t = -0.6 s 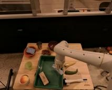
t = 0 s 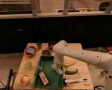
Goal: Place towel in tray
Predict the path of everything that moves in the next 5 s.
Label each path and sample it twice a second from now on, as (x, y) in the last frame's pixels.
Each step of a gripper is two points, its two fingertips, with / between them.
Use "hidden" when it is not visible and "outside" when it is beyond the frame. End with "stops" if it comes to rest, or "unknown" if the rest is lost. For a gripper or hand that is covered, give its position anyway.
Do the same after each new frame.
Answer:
white paper towel: (57, 69) (56, 71) (56, 73) stops
robot's right gripper: (60, 69)/(55, 70) (63, 67)/(51, 70) (63, 67)/(50, 69) stops

